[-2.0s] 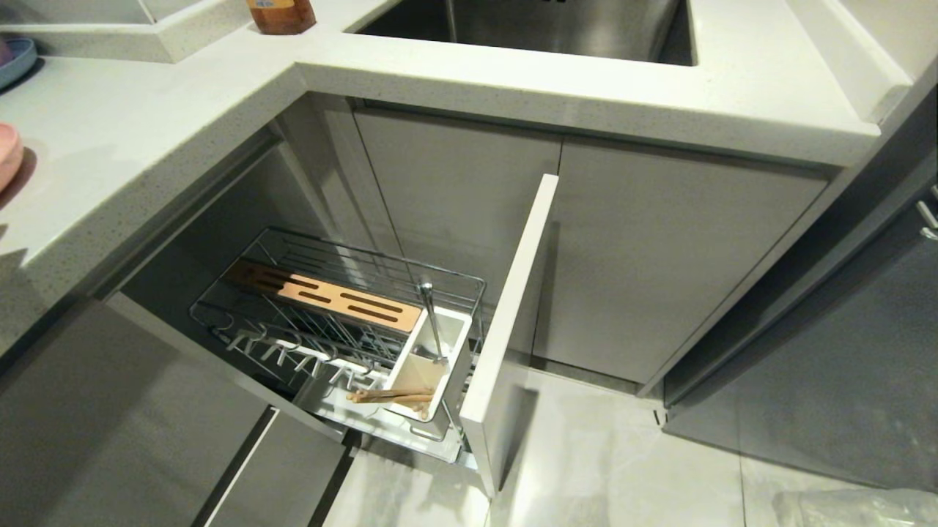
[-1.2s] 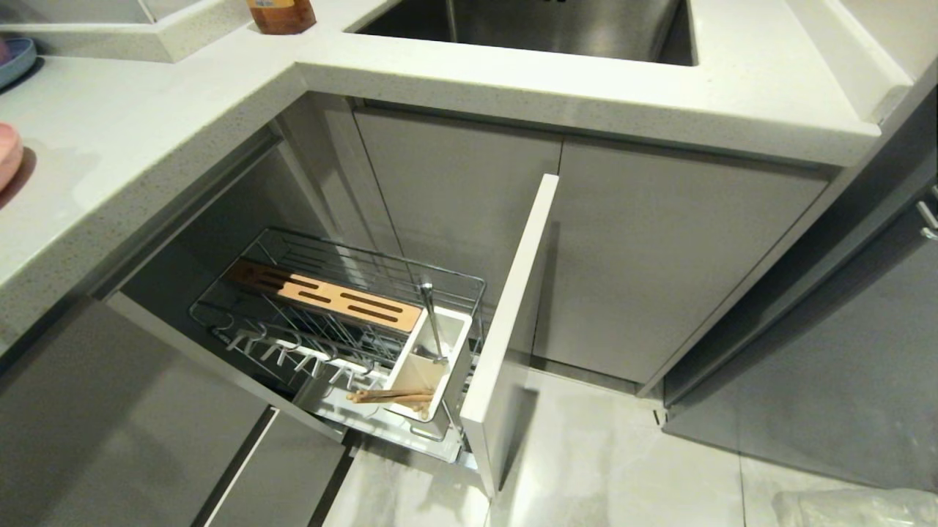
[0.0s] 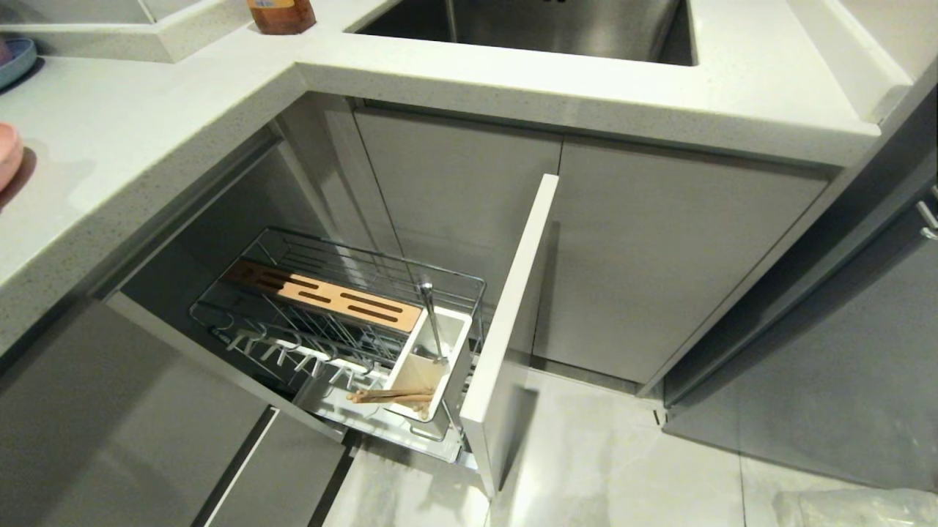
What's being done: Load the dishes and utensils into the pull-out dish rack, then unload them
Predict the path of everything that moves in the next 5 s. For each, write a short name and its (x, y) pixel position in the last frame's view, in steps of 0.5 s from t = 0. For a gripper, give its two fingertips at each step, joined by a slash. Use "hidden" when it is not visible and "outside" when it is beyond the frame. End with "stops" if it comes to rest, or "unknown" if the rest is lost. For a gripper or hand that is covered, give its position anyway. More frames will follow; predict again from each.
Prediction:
robot's left gripper: outside outside outside outside outside outside (36, 146)/(37, 144) (276, 254)/(277, 254) (357, 278)/(359, 278) (385, 276)/(386, 276) (404, 278)/(405, 278)

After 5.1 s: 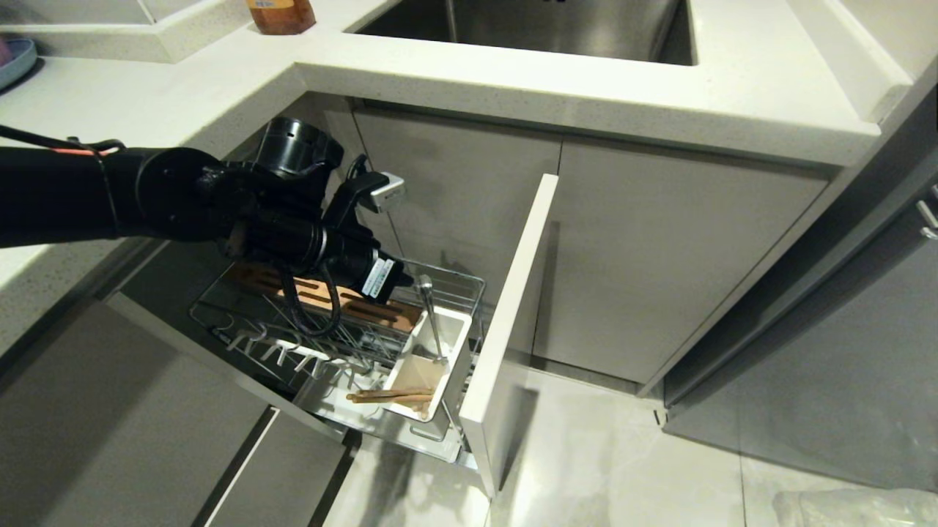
metal fork: (434, 328) (434, 328) (434, 328) (434, 328) (434, 328) (434, 328) (437, 326) (429, 321) (421, 310) (410, 295) (391, 265)
robot's left gripper: (404, 278)/(405, 278) (401, 269)/(413, 276) (399, 271)/(432, 293) (409, 275)/(449, 301) (412, 281)/(454, 309) (417, 284)/(449, 304) (431, 292)/(433, 293) (428, 288)/(430, 288) (420, 270)/(421, 271) (409, 254)/(410, 254) (390, 226)/(391, 226)

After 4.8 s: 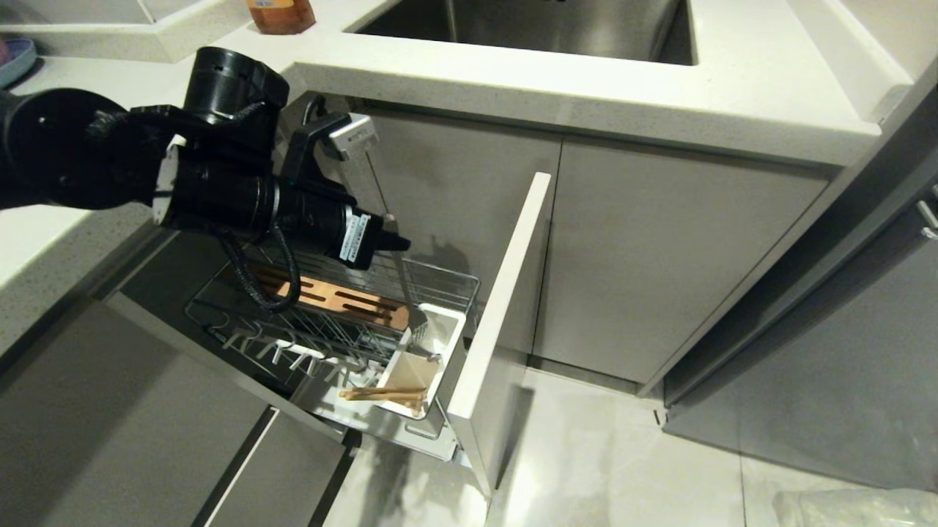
metal fork: (403, 283) (356, 232) (246, 158) (73, 100) hidden hidden hidden hidden hidden hidden hidden
robot's left gripper: (400, 241)/(401, 241) (359, 194)/(360, 195) (219, 103)/(221, 104) outside outside outside outside outside outside outside outside

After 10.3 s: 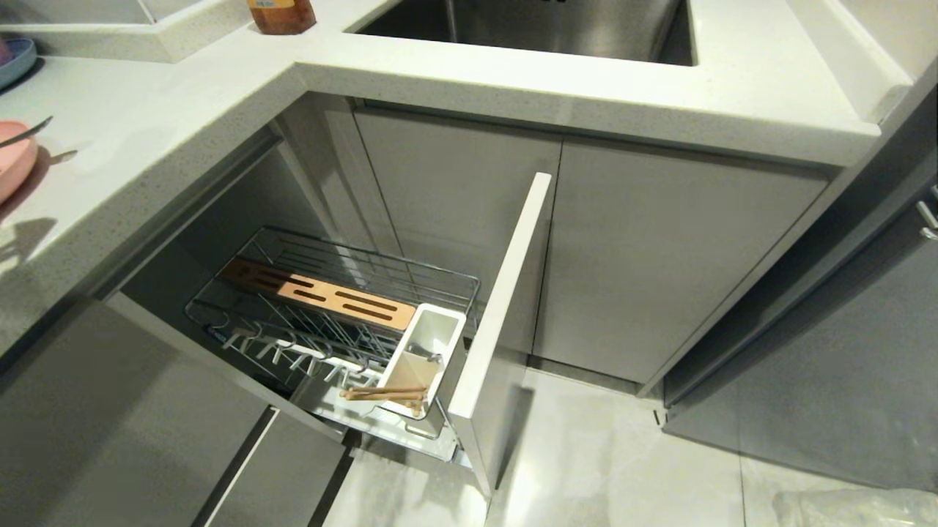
robot's left gripper: outside outside outside (180, 209)/(181, 208) (254, 337)/(256, 337) (306, 365)/(308, 365) (321, 384)/(347, 384) (326, 389)/(384, 391) (319, 404)/(387, 406) (317, 414)/(386, 423) (332, 399)/(399, 409)

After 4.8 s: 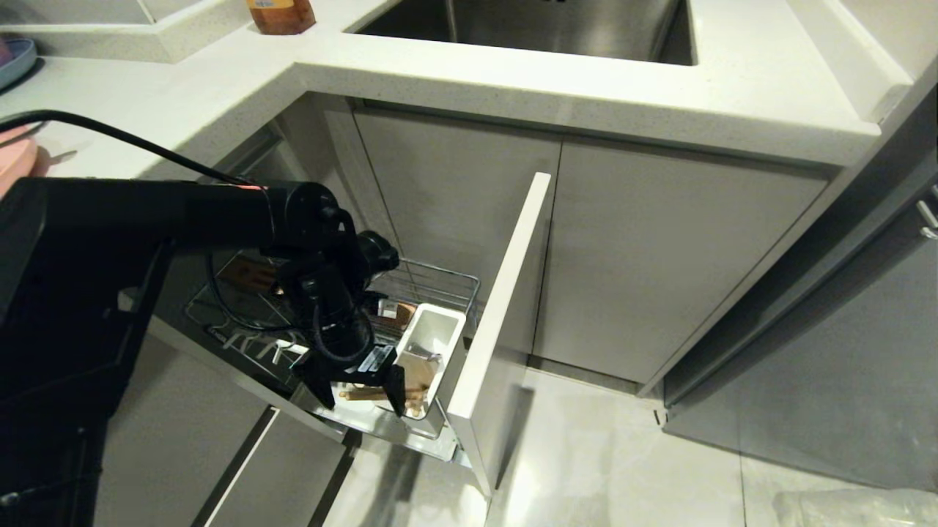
wooden chopsticks: (384, 394) (387, 395) (389, 396) (385, 392) (376, 390) (367, 387) (356, 379) (348, 369) (340, 364) (315, 362) (265, 368)
robot's left gripper: (328, 403)/(396, 412) (334, 401)/(401, 411) (335, 402)/(400, 412) (350, 405)/(382, 410) (358, 406)/(368, 408) (354, 406)/(364, 407) (343, 395)/(353, 396) (327, 388)/(338, 389) (320, 381)/(331, 382) (294, 384)/(305, 385) (244, 393)/(257, 394)

